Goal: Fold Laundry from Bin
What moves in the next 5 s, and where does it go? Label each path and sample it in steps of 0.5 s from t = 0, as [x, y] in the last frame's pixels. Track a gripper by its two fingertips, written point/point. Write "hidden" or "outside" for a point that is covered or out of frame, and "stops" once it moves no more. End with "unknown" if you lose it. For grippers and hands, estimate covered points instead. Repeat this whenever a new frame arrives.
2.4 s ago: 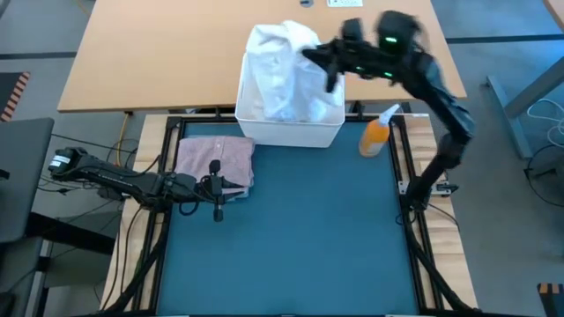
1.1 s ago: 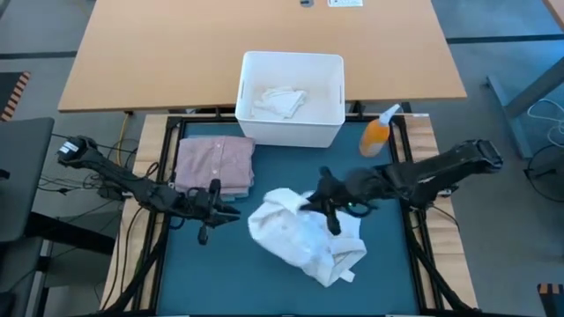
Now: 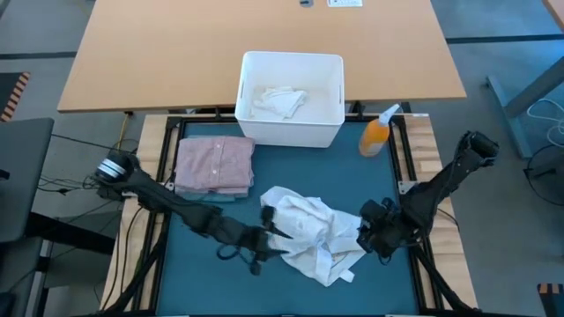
white shirt: [311, 234] [312, 234] [311, 234] [302, 232] [290, 230] [278, 233] [274, 236] [275, 234] [276, 232] [276, 232] [285, 251]
robot's left gripper: [292, 237]/[289, 250] [323, 250]/[320, 260] [314, 256]/[312, 263] [289, 250]/[289, 250] [242, 234]/[242, 235] [227, 227]/[225, 235] [236, 253]/[231, 263] [247, 292]/[242, 302] [250, 290]/[246, 299] [248, 290]/[248, 290] [231, 276]/[231, 276]
robot's right gripper: [357, 229]/[364, 219] [353, 222]/[360, 214] [348, 240]/[348, 240] [331, 247]/[331, 247] [321, 245]/[321, 237] [308, 263]/[306, 248] [304, 264]/[302, 250] [307, 247]/[306, 238] [303, 234]/[304, 233] [312, 240]/[312, 239] [335, 234]/[335, 233]

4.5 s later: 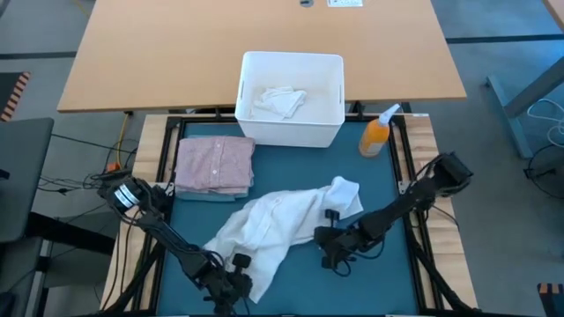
white shirt: [276, 232] [285, 251] [293, 252] [292, 225] [285, 211] [284, 213] [284, 213] [284, 213] [285, 212] [265, 239] [284, 268]
robot's left gripper: [248, 290]/[248, 290] [231, 276]/[231, 276] [207, 234]/[207, 234] [207, 212]/[207, 212] [205, 207]/[205, 207] [206, 209]/[206, 209] [207, 211]/[207, 211] [207, 213]/[207, 213] [207, 211]/[207, 211] [179, 244]/[179, 244] [176, 202]/[176, 202]
robot's right gripper: [312, 240]/[312, 239] [335, 234]/[335, 233] [352, 208]/[352, 207] [324, 160]/[324, 159] [327, 158]/[331, 149] [333, 200]/[340, 192] [334, 213]/[337, 200] [331, 206]/[333, 193] [339, 191]/[339, 190] [356, 183]/[356, 182] [370, 170]/[371, 168]

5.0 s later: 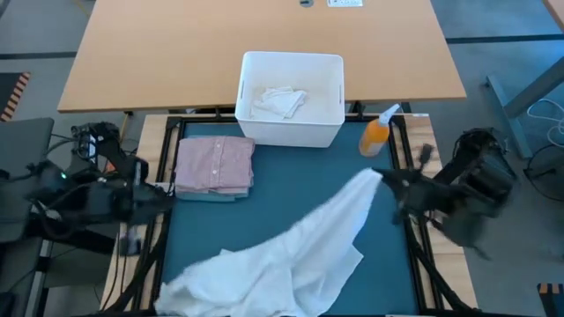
white shirt: [284, 268] [279, 263] [279, 263] [279, 263] [279, 263] [279, 263] [278, 253] [276, 238] [273, 223] [271, 211] [271, 211]
robot's left gripper: [176, 202]/[176, 202] [203, 247]/[203, 247] [212, 269]/[209, 279] [201, 262]/[197, 273] [207, 258]/[205, 265] [212, 251]/[212, 251] [209, 201]/[209, 201] [196, 157]/[196, 157] [177, 137]/[177, 137] [174, 137]/[175, 138] [180, 146]/[188, 157]
robot's right gripper: [370, 170]/[371, 168] [356, 161]/[357, 160] [353, 166]/[353, 165] [353, 166]/[353, 165] [353, 166]/[353, 165] [356, 168]/[356, 167] [366, 162]/[367, 161] [379, 158]/[380, 158] [375, 159]/[379, 155] [365, 210]/[367, 203] [360, 254]/[358, 245]

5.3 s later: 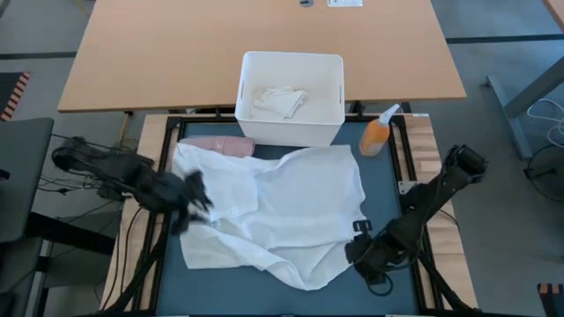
white shirt: [271, 211] [271, 211] [271, 211] [271, 212] [271, 216] [271, 220] [271, 224] [271, 226] [270, 223] [270, 219] [270, 217]
robot's left gripper: [213, 203]/[211, 218] [207, 254]/[205, 267] [206, 266]/[205, 278] [205, 264]/[205, 266] [206, 243]/[206, 243] [192, 251]/[192, 251] [186, 294]/[186, 294] [182, 298]/[182, 298] [177, 303]/[177, 303] [164, 272]/[164, 272] [196, 273]/[196, 273]
robot's right gripper: [357, 264]/[355, 252] [358, 274]/[354, 261] [350, 268]/[347, 258] [352, 262]/[352, 261] [375, 237]/[375, 236] [379, 254]/[379, 254] [381, 286]/[381, 286] [380, 286]/[380, 286] [384, 276]/[384, 276] [375, 245]/[375, 245] [369, 229]/[369, 229]

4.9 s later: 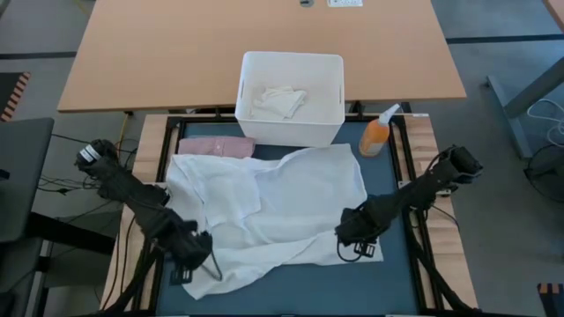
white shirt: [270, 217] [270, 217] [270, 217] [270, 217] [270, 217] [269, 218] [269, 215] [271, 206] stops
robot's left gripper: [193, 263]/[193, 263] [194, 282]/[191, 291] [196, 290]/[190, 306] [202, 285]/[197, 301] [201, 291]/[200, 296] [189, 305]/[189, 305] [186, 266]/[186, 266] [176, 226]/[176, 226] [181, 208]/[181, 208] [179, 198]/[179, 198] [176, 196]/[176, 196]
robot's right gripper: [369, 229]/[369, 229] [370, 231]/[370, 230] [371, 232]/[371, 232] [371, 233]/[372, 233] [371, 233]/[371, 233] [376, 240]/[376, 239] [371, 232]/[371, 232] [370, 206]/[370, 206] [361, 196]/[361, 195] [360, 209]/[364, 202] [364, 241]/[367, 237]

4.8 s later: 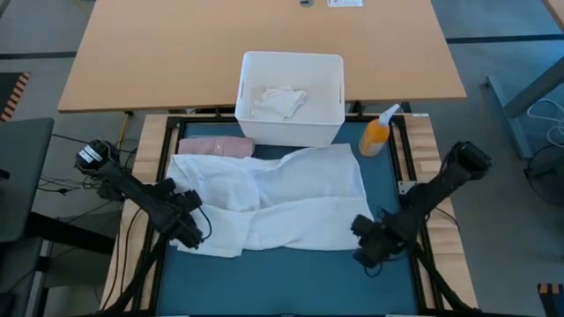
robot's left gripper: [179, 197]/[179, 197] [177, 195]/[177, 195] [179, 191]/[179, 191] [184, 197]/[184, 198] [174, 196]/[177, 204] [183, 233]/[183, 242] [184, 241]/[184, 249] [184, 233]/[184, 242] [184, 232]/[184, 238] [184, 235]/[184, 235] [186, 239]/[186, 239]
robot's right gripper: [362, 241]/[365, 235] [367, 236]/[369, 234] [381, 233]/[381, 233] [373, 235]/[373, 233] [355, 237]/[355, 235] [349, 248]/[349, 243] [347, 253]/[348, 242] [351, 249]/[352, 238] [353, 257]/[353, 246] [355, 244]/[356, 237] [366, 244]/[366, 244]

